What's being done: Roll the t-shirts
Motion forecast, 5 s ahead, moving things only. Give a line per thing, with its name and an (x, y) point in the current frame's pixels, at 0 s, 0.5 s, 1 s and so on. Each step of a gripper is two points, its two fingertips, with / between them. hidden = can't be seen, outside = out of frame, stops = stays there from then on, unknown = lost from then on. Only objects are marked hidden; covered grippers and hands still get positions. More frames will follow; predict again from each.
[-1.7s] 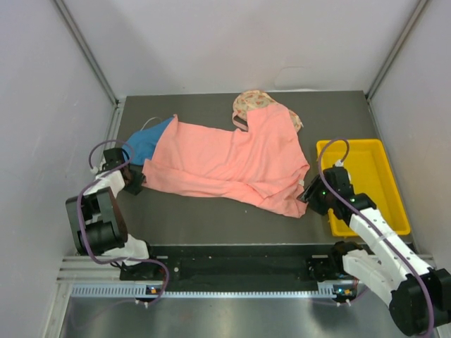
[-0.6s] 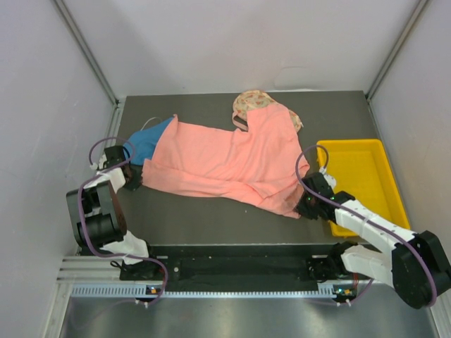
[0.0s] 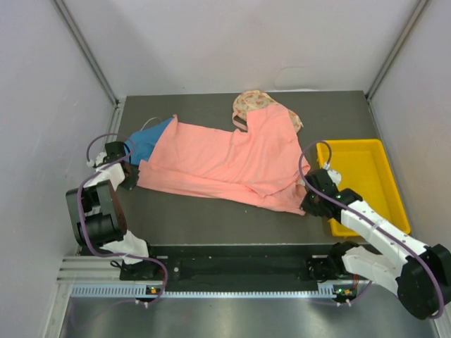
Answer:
salmon pink t-shirt: (232, 163) (229, 165) (224, 178) (224, 185) stops
blue cloth cap with white string: (151, 142) (147, 145) (139, 153) (131, 158) stops
robot's left gripper: (134, 184)/(134, 184) (126, 186)/(126, 186) (115, 200)/(115, 200) (114, 212)/(124, 195) (127, 184)/(137, 174) (132, 193)/(139, 187) (134, 193)/(136, 190) (134, 189)/(134, 189) (134, 186)/(134, 186) (134, 187)/(136, 185) (134, 190)/(138, 187)
robot's right gripper: (303, 207)/(303, 207) (306, 203)/(307, 203) (302, 220)/(303, 220) (302, 219)/(314, 226) (267, 199)/(278, 201) (260, 197)/(271, 197) (257, 203)/(270, 200) (249, 217)/(261, 212) (255, 212)/(257, 211) (247, 199)/(248, 198) (246, 199)/(247, 199)

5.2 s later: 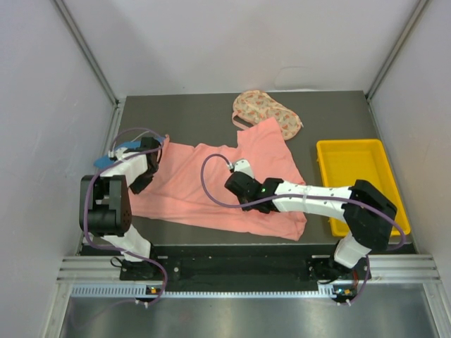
robot's left gripper: (134, 193)/(138, 189) (133, 190)/(136, 187) (136, 190)/(136, 190) (132, 185)/(132, 185) (130, 187)/(130, 187) (136, 178)/(146, 168) (208, 181)/(208, 181) (246, 211)/(246, 211) (265, 200)/(265, 200) (261, 179)/(266, 178) (149, 146)/(155, 139)
robot's right gripper: (245, 201)/(247, 200) (246, 203)/(247, 202) (246, 201)/(248, 200) (252, 196)/(253, 196) (254, 195)/(255, 194) (244, 189)/(259, 184) (271, 191)/(282, 191) (285, 201)/(294, 203) (289, 200)/(297, 201) (287, 195)/(296, 196) (268, 191)/(277, 192)

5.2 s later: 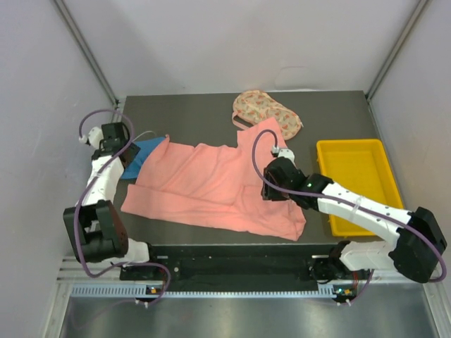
blue cloth cap with white string: (131, 158) (139, 152) (148, 135) (153, 123) (153, 123) (154, 121) (152, 114) (151, 111) stops
robot's left gripper: (125, 166)/(134, 153) (126, 177)/(135, 161) (135, 139)/(138, 134) (134, 124)/(140, 112) (137, 135)/(141, 126) (159, 142)/(161, 140) (164, 133)/(164, 132) (159, 130)/(163, 126) (159, 120)/(165, 117) (158, 134)/(166, 132) (158, 138)/(166, 136)

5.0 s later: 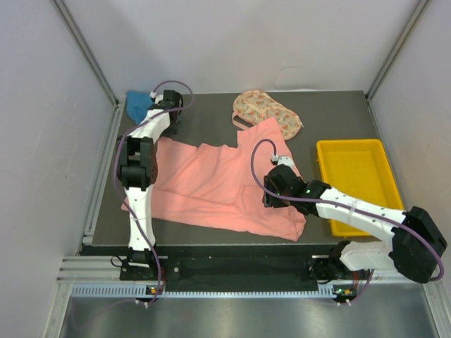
robot's left gripper: (158, 138)/(166, 136) (159, 137)/(159, 137) (153, 135)/(153, 135) (151, 137)/(156, 136) (146, 132)/(153, 128) (149, 132)/(155, 127) (148, 132)/(154, 128) (150, 133)/(155, 130) (149, 136)/(153, 134) (150, 137)/(152, 135) (151, 139)/(151, 139)
robot's right gripper: (264, 199)/(274, 199) (265, 199)/(276, 198) (274, 169)/(286, 172) (277, 133)/(288, 138) (272, 115)/(282, 118) (271, 119)/(279, 121) (275, 120)/(276, 120) (276, 118)/(276, 118) stops

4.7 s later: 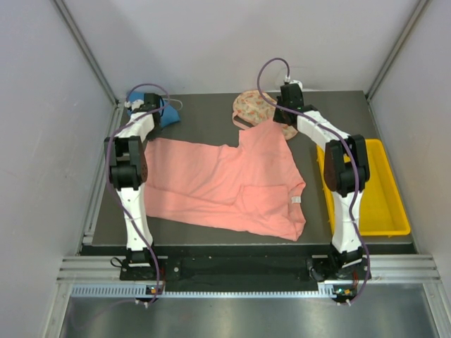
salmon pink t-shirt: (223, 184) (223, 184) (221, 185) (219, 186) (218, 189) (218, 193) stops
robot's left gripper: (151, 140)/(152, 139) (148, 138)/(148, 138) (146, 136)/(146, 136) (140, 137)/(140, 137) (135, 147)/(135, 147) (131, 159)/(131, 159) (129, 166)/(129, 166) (122, 172)/(128, 162) (146, 167)/(151, 162) (137, 175)/(142, 169) (129, 177)/(133, 172)
robot's right gripper: (277, 118)/(277, 118) (284, 113)/(285, 113) (288, 116)/(288, 117) (289, 139)/(289, 139) (291, 160)/(291, 160) (288, 176)/(289, 176) (288, 185)/(288, 185) (284, 193)/(292, 196) (262, 178)/(273, 179) (258, 174)/(269, 175) (256, 176)/(266, 177)

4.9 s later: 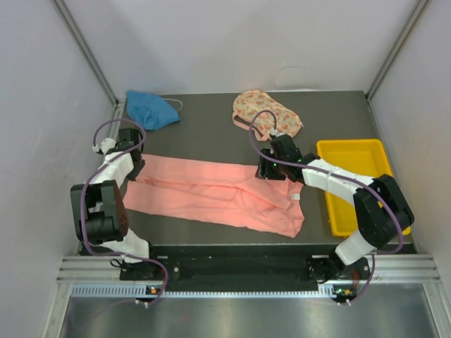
robot's left gripper: (131, 177)/(135, 171) (131, 177)/(131, 176) (130, 175)/(130, 175) (129, 174)/(129, 174) (129, 174)/(129, 174) (127, 177)/(127, 177) (126, 181)/(126, 181) (128, 179)/(137, 168) (214, 179)/(221, 178) (233, 197)/(243, 197) (237, 201)/(245, 201)
robot's right gripper: (256, 175)/(267, 176) (255, 177)/(266, 178) (253, 177)/(263, 177) (256, 178)/(256, 178) (255, 173)/(255, 173) (251, 186)/(251, 186) (246, 190)/(247, 190) (250, 193)/(260, 193) (276, 200)/(285, 200) (279, 212)/(291, 214) (279, 212)/(286, 214)

